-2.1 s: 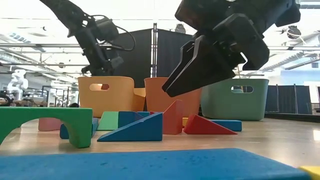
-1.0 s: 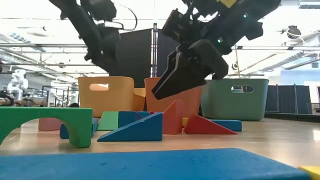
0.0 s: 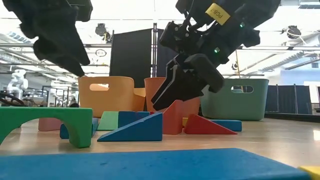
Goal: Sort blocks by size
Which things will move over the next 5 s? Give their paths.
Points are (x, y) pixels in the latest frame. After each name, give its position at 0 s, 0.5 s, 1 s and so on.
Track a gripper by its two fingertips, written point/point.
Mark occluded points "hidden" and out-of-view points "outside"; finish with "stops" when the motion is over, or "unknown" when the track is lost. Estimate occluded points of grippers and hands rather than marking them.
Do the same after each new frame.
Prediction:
green arch block: (40, 127) (40, 127) (40, 127) (40, 127) (41, 127) (43, 127) (66, 98) (88, 70) (108, 48) (115, 53) (123, 57)
robot's left gripper: (83, 76)/(88, 65) (83, 84)/(81, 63) (78, 101)/(72, 83) (60, 118)/(48, 108) (49, 146)/(33, 151) (49, 146)/(42, 150) (65, 108)/(63, 108) (91, 75)/(92, 73) (109, 53)/(112, 50) (123, 59)/(126, 59) (126, 61)/(130, 61)
robot's right gripper: (154, 107)/(152, 101) (154, 107)/(153, 102) (156, 104)/(154, 100) (154, 102)/(152, 98) (154, 102)/(152, 98) (154, 102)/(152, 98) (152, 99)/(150, 95) (151, 99)/(149, 95) (152, 99)/(150, 95) (153, 100)/(150, 96) (158, 107)/(156, 102)

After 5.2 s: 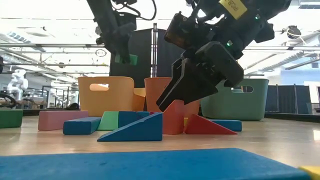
robot's left gripper: (124, 62)/(128, 62) (119, 72)/(124, 72) (116, 86)/(121, 87) (110, 88)/(115, 89) (110, 78)/(116, 79) (121, 48)/(126, 46) (135, 44)/(137, 38) (146, 52)/(147, 48) (148, 68)/(150, 66) (139, 82)/(140, 79) (135, 84)/(135, 82)
robot's right gripper: (160, 109)/(158, 104) (162, 109)/(160, 104) (162, 109)/(159, 104) (162, 109)/(159, 104) (160, 95)/(157, 91) (173, 77)/(163, 80) (172, 70)/(164, 77) (167, 73)/(160, 79) (159, 87)/(157, 87) (174, 100)/(170, 99) (162, 94)/(164, 93)

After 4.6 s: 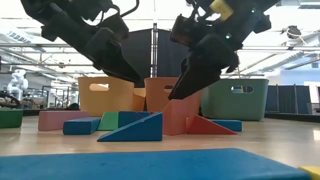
dark blue flat block: hidden hidden hidden hidden hidden hidden hidden hidden hidden (141, 91) (158, 71)
robot's left gripper: (139, 81)/(139, 79) (134, 86)/(134, 83) (113, 103)/(110, 103) (97, 114)/(94, 115) (110, 103)/(103, 107) (118, 94)/(107, 98) (127, 110)/(106, 117) (120, 121)/(103, 125) (125, 116)/(121, 117) (145, 92)/(141, 93) (161, 71)/(160, 71)
robot's right gripper: (171, 100)/(170, 98) (159, 94)/(162, 94) (159, 99)/(162, 97) (157, 97)/(159, 94) (156, 96)/(158, 93) (168, 108)/(168, 103) (182, 116)/(180, 110) (194, 109)/(190, 103) (200, 95)/(197, 88) (210, 97)/(207, 89) (214, 96)/(211, 89)

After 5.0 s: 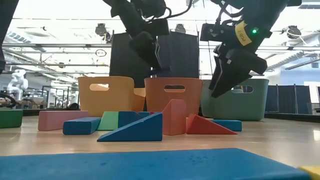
yellow flat block: (196, 122) (196, 122) (196, 122) (196, 122) (196, 122) (196, 122) (192, 110) (186, 95) (183, 81) (181, 67) (179, 57)
robot's left gripper: (161, 71)/(160, 71) (168, 64)/(170, 64) (166, 88)/(167, 89) (167, 90)/(169, 90) (159, 63)/(160, 61) (161, 58)/(158, 54) (158, 71)/(154, 67) (166, 65)/(160, 62) (172, 58)/(164, 57) (175, 57)/(165, 56) (175, 57)/(168, 57)
robot's right gripper: (214, 96)/(211, 89) (218, 94)/(216, 88) (215, 93)/(213, 87) (202, 91)/(203, 86) (197, 110)/(199, 104) (199, 129)/(202, 120) (199, 124)/(200, 120) (191, 99)/(193, 95) (184, 74)/(187, 71) (180, 65)/(182, 62) (181, 58)/(184, 56)

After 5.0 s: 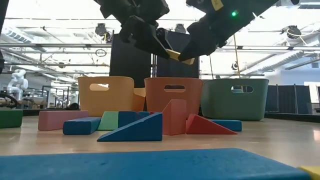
yellow flat block: (179, 57) (180, 57) (175, 66) hidden hidden hidden hidden hidden hidden hidden hidden
robot's left gripper: (175, 57)/(168, 57) (174, 56)/(172, 56) (169, 64)/(169, 64) (156, 73)/(157, 73) (156, 73)/(158, 73) (154, 74)/(156, 74) (156, 72)/(159, 73) (154, 66)/(154, 65) (152, 78)/(148, 76) (153, 79)/(149, 75) (162, 77)/(158, 72)
robot's right gripper: (181, 58)/(184, 56) (181, 59)/(184, 56) (189, 67)/(198, 63) (196, 78)/(204, 76) (197, 81)/(205, 80) (207, 84)/(213, 82) (211, 84)/(216, 82) (222, 92)/(223, 91) (230, 115)/(224, 110) (222, 123)/(218, 116) (226, 135)/(222, 128)

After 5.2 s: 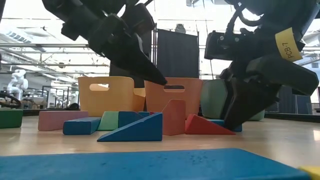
blue flat block: (222, 125) (210, 122) (193, 110) (181, 98) (184, 88) (185, 82) (186, 82) (185, 71) (180, 63) (170, 73) hidden
robot's left gripper: (166, 83)/(162, 80) (171, 99)/(166, 101) (178, 92)/(175, 94) (177, 93)/(174, 95) (178, 91)/(176, 93) (183, 83)/(181, 83) (182, 84)/(181, 83) (184, 72)/(185, 72) (176, 63)/(178, 63) (166, 73)/(169, 73) (162, 81)/(167, 79)
robot's right gripper: (226, 137)/(223, 131) (214, 127)/(213, 123) (193, 112)/(194, 108) (189, 103)/(190, 100) (190, 85)/(191, 83) (190, 86)/(191, 83) (190, 86)/(191, 84) (200, 91)/(204, 85) (207, 95)/(211, 89) (205, 94)/(210, 89) (201, 91)/(207, 87)

